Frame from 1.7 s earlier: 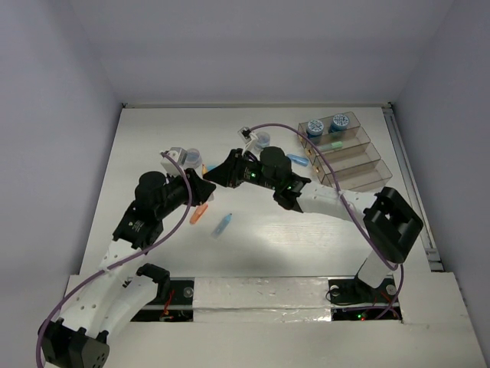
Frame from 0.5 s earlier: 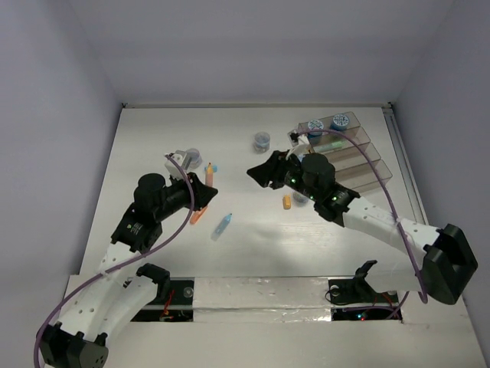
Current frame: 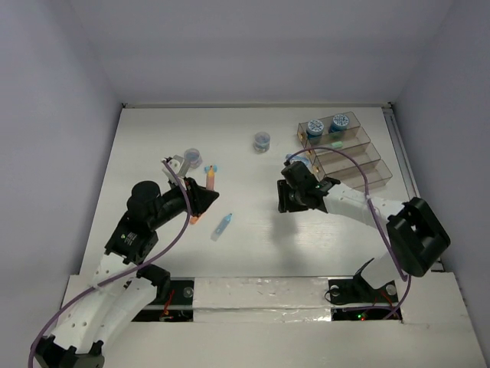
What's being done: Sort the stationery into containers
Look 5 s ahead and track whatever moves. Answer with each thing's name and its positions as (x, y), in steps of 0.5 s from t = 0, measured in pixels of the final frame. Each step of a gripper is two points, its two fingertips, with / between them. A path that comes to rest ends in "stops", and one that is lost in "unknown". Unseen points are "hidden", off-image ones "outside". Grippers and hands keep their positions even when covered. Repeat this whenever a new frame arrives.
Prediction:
orange highlighter cap: hidden (283, 202) (278, 201) (272, 200) (270, 200) (269, 201) hidden (271, 193) stops
robot's right gripper: (280, 207)/(291, 206) (278, 205)/(294, 203) (268, 205)/(283, 203) (255, 204)/(272, 202) (260, 201)/(276, 198) (256, 212)/(273, 208) (251, 206)/(267, 203) (246, 198)/(263, 195) (245, 187)/(263, 185) (257, 190)/(275, 185) (263, 194)/(275, 189)

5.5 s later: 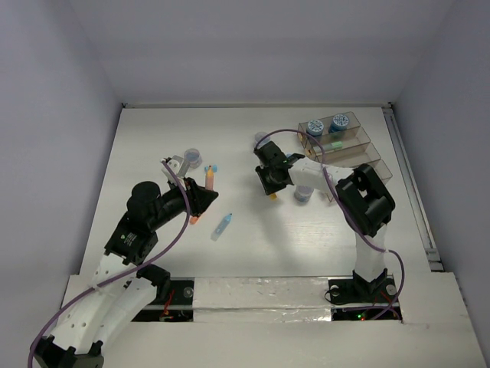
orange highlighter cap: (271, 193) (253, 153) (237, 145) (222, 149) (217, 155) (214, 160) (212, 164) (211, 166) (211, 168) (211, 171) (210, 175)
robot's right gripper: (268, 192)/(272, 190) (255, 155)/(260, 154) (226, 128)/(230, 128) (220, 140)/(223, 140) (214, 146)/(217, 147) (211, 150)/(215, 151) (209, 153)/(212, 153) (207, 157)/(211, 157) (207, 159)/(211, 160) (207, 164)/(210, 164) (206, 172)/(210, 171)

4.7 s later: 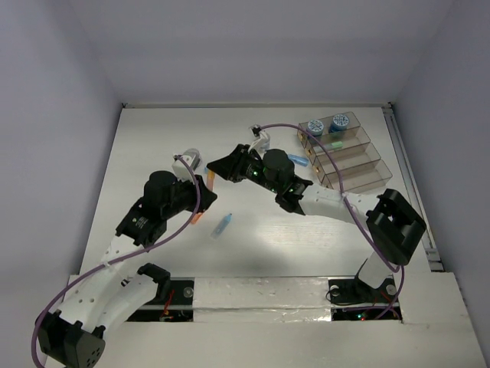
orange highlighter body: (209, 186) (207, 188) (207, 191) (207, 193) (207, 195) (207, 196) (207, 198) (218, 190) (255, 154) (302, 144) (336, 137)
orange highlighter cap: (211, 173) (209, 176) (209, 179) (210, 182) (209, 185) (210, 187) (211, 182) (219, 174) (258, 140) (311, 133) (348, 128)
robot's left gripper: (212, 193)/(215, 193) (209, 197)/(212, 198) (208, 200)/(211, 201) (207, 200)/(210, 201) (206, 203)/(209, 204) (206, 204)/(209, 205) (209, 202)/(212, 202) (203, 175)/(219, 180) (196, 176)/(220, 186) (197, 181)/(220, 192) (197, 181)/(221, 192)
robot's right gripper: (207, 166)/(210, 166) (206, 172)/(209, 171) (207, 176)/(210, 175) (207, 176)/(211, 176) (206, 180)/(209, 179) (211, 184)/(214, 183) (204, 184)/(208, 183) (212, 176)/(215, 175) (263, 131)/(267, 132) (346, 124)/(349, 128) (351, 122)/(353, 126)

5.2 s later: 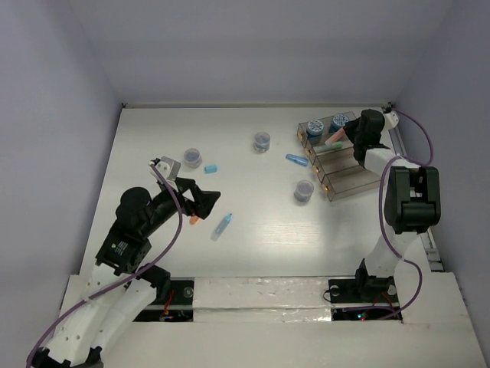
orange highlighter body: (335, 136) (335, 150) hidden hidden (335, 150) hidden hidden hidden hidden hidden hidden
orange highlighter cap: (348, 128) (348, 146) hidden (348, 146) (348, 146) (348, 146) hidden hidden hidden hidden hidden
small clear jar of clips: (304, 191) (304, 191) (304, 191) (304, 191) (304, 188) (307, 168) (326, 155) (328, 161) (330, 165) hidden hidden
robot's right gripper: (350, 123)/(353, 127) (345, 123)/(354, 135) (293, 138)/(309, 141) (294, 181)/(317, 183) (295, 192)/(311, 193) (298, 164)/(314, 165) (323, 153)/(339, 157) (323, 159)/(339, 162) (321, 154)/(345, 160) (264, 141)/(287, 139) (252, 142)/(274, 138)

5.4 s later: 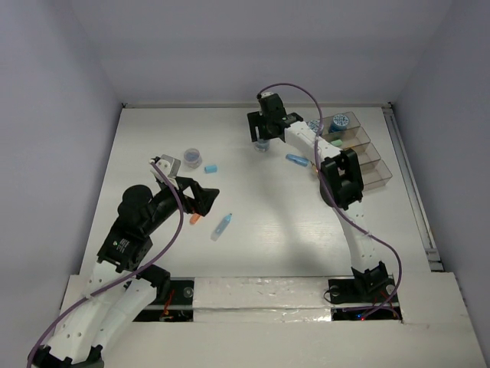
small clear jar of clips: (262, 142) (263, 143) hidden hidden hidden (346, 158) stops
robot's right gripper: (255, 137)/(273, 133) (257, 141)/(271, 137) (303, 121)/(320, 122) (349, 144)/(365, 151) (345, 148)/(361, 154) (345, 149)/(361, 154) (339, 143)/(360, 151) (243, 147)/(265, 141) (191, 170)/(208, 156) (188, 169)/(204, 155) (187, 164)/(202, 152)

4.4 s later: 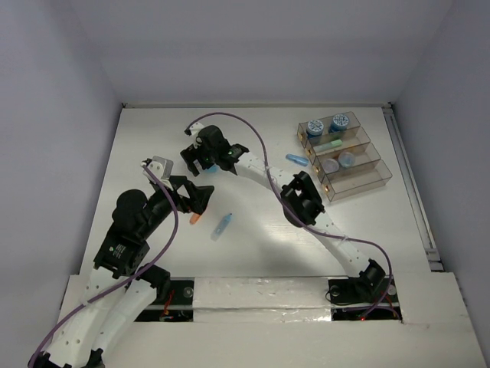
small clear jar of clips: (192, 158) (192, 158) (193, 157) (198, 157) (209, 146) (240, 130) (343, 135) (362, 156) stops
robot's left gripper: (187, 177)/(213, 186) (189, 177)/(214, 187) (189, 177)/(214, 187) (189, 177)/(215, 187) (189, 177)/(215, 187) (190, 178)/(215, 188) (192, 179)/(217, 191) stops
robot's right gripper: (189, 169)/(205, 155) (187, 164)/(203, 152) (188, 160)/(200, 152) (193, 159)/(205, 151) (203, 150)/(216, 147) (237, 127)/(250, 128) (342, 127)/(356, 135) (363, 148)/(376, 158) (361, 146)/(374, 155) stops

